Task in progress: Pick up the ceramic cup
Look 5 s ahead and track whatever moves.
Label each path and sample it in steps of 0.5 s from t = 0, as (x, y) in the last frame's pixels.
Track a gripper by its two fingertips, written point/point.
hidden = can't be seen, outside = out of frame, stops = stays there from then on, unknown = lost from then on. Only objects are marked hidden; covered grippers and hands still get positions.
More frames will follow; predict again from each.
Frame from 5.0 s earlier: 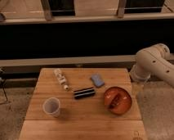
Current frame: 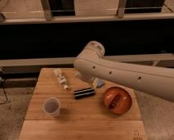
robot's right gripper: (94, 93)/(74, 83) (88, 95)/(68, 86) (83, 97)/(63, 91) (80, 99)/(60, 93) (78, 102)/(58, 97) (78, 104)/(57, 99) (77, 106)/(57, 101) (76, 106)/(56, 102) (75, 107)/(54, 104) (73, 110)/(51, 109) (70, 112)/(48, 114)

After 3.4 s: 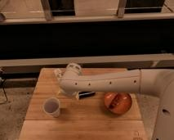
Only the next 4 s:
white cup: (52, 107) (52, 107) (52, 107) (52, 107) (52, 108) (53, 106) (55, 105) (57, 103) (58, 102)
robot's right gripper: (76, 106)/(56, 102) (75, 107)/(55, 104) (74, 109)/(52, 108) (70, 112)/(49, 114) (65, 114)/(52, 116) (60, 115)/(58, 115) (61, 112)/(59, 112) (63, 109)/(62, 110) (66, 108)/(64, 108)

